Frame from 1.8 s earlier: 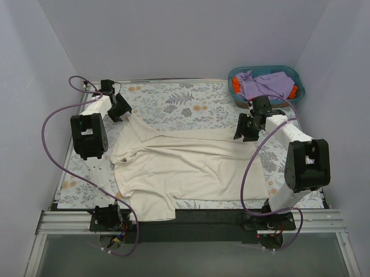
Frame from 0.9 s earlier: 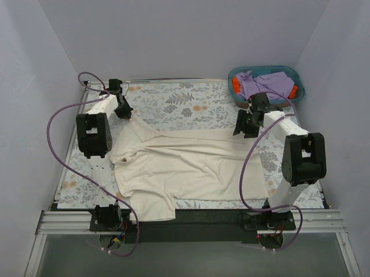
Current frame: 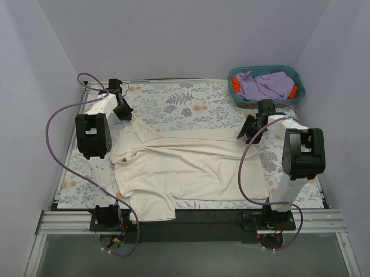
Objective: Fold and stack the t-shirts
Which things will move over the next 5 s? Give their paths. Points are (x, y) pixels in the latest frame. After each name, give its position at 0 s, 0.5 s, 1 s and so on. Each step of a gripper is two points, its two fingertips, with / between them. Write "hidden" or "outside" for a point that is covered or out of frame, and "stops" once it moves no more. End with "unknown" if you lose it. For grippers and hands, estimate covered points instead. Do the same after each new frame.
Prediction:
cream t-shirt: (183, 166) (183, 165) (184, 157) (184, 151) (184, 153) (184, 155) (184, 160) stops
robot's left gripper: (130, 120)/(131, 119) (130, 114)/(131, 114) (128, 87)/(129, 86) (131, 76)/(131, 75) (132, 86)/(132, 85) (127, 94)/(128, 92) (132, 122)/(132, 120) (139, 148)/(140, 146) (126, 140)/(132, 126) (126, 134)/(133, 125) (129, 129)/(130, 128)
robot's right gripper: (238, 138)/(246, 142) (241, 136)/(241, 137) (244, 109)/(245, 110) (249, 102)/(249, 103) (251, 106)/(251, 106) (252, 109)/(253, 109) (255, 117)/(255, 118) (257, 125)/(257, 125) (257, 125)/(257, 125) stops

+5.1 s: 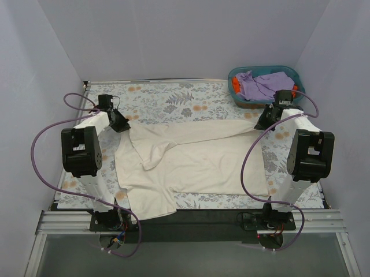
robot's left gripper: (129, 128)/(129, 127) (124, 125)/(124, 124) (124, 131)/(125, 130) (123, 133)/(128, 127) (124, 130)/(127, 126) (125, 128)/(126, 127) (125, 126)/(130, 120) (129, 127)/(138, 119) (154, 144)/(167, 146) (153, 147)/(160, 149) (148, 141)/(153, 142)
robot's right gripper: (256, 127)/(256, 128) (257, 134)/(258, 134) (257, 139)/(257, 139) (256, 131)/(263, 135) (255, 123)/(260, 126) (257, 124)/(258, 124) (259, 121)/(262, 123) (252, 121)/(257, 123) (218, 135)/(227, 136) stops

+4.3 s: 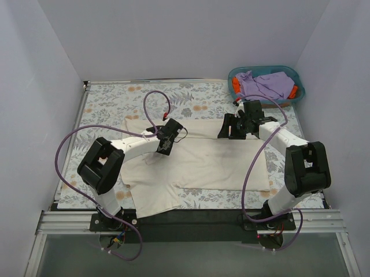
robot's left gripper: (153, 147)/(162, 150) (150, 143)/(155, 145) (143, 128)/(149, 129) (149, 134)/(159, 136) (157, 142)/(164, 145) (160, 143)/(162, 144) (167, 145)/(168, 145) (178, 154)/(181, 154) (158, 152)/(174, 146) (136, 158)/(148, 148) (137, 151)/(149, 143)
robot's right gripper: (218, 136)/(228, 137) (219, 137)/(228, 138) (220, 138)/(229, 139) (220, 138)/(230, 138) (220, 138)/(230, 139) (220, 139)/(230, 139) (221, 139)/(230, 139) (221, 140)/(230, 140) (217, 142)/(226, 142) (187, 148)/(193, 148) (178, 148)/(183, 149)

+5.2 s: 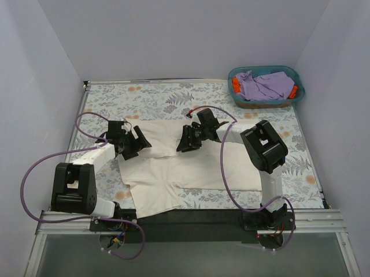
robot's left gripper: (138, 154)/(151, 146) (142, 153)/(151, 148) (146, 156)/(149, 153) (146, 157)/(148, 155) (144, 162)/(146, 160) (135, 154)/(143, 147) (133, 129)/(137, 125) (127, 135)/(130, 132) (119, 135)/(126, 127) (120, 128)/(124, 123) (120, 127)/(124, 122)
robot's right gripper: (177, 150)/(181, 151) (175, 151)/(178, 151) (177, 151)/(177, 151) (178, 149)/(179, 149) (180, 150)/(180, 150) (183, 147)/(190, 146) (233, 122)/(241, 124) (250, 126)/(257, 130) (249, 124)/(256, 128) (248, 120)/(254, 124) (247, 123)/(253, 126)

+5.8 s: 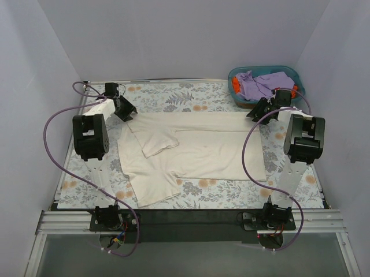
robot's left gripper: (131, 118)/(136, 113) (124, 121)/(132, 113) (152, 138)/(159, 134) (161, 148)/(168, 145) (135, 138)/(146, 130) (115, 165)/(129, 148) (121, 183)/(129, 172) (122, 174)/(129, 165) (125, 173)/(127, 171) stops
robot's right gripper: (248, 116)/(253, 120) (250, 113)/(257, 116) (241, 138)/(247, 141) (242, 148)/(248, 150) (244, 146)/(254, 148) (248, 147)/(263, 152) (253, 158)/(266, 163) (254, 165)/(266, 169) (256, 168)/(267, 172) (260, 172)/(268, 176) (262, 177)/(269, 181)

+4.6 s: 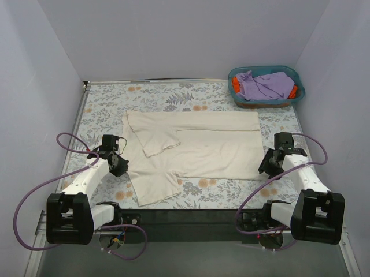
cream t-shirt: (187, 149) (187, 149) (187, 149) (187, 147) (187, 140) (187, 139) (187, 137) stops
robot's left gripper: (125, 171)/(126, 170) (125, 171)/(126, 170) (125, 171)/(126, 170) (123, 165)/(124, 164) (122, 152)/(123, 151) (122, 145)/(123, 143) (124, 141)/(125, 140) (125, 139)/(126, 138) (123, 139)/(127, 136) (116, 145)/(129, 131) (130, 167)/(142, 157)
robot's right gripper: (261, 173)/(269, 177) (261, 177)/(269, 181) (264, 178)/(265, 178) (266, 166)/(266, 166) (265, 152)/(266, 152) (263, 143)/(264, 143) (263, 141)/(263, 141) (262, 142)/(262, 142) (259, 139)/(262, 140) (249, 125)/(261, 128) (223, 143)/(235, 142)

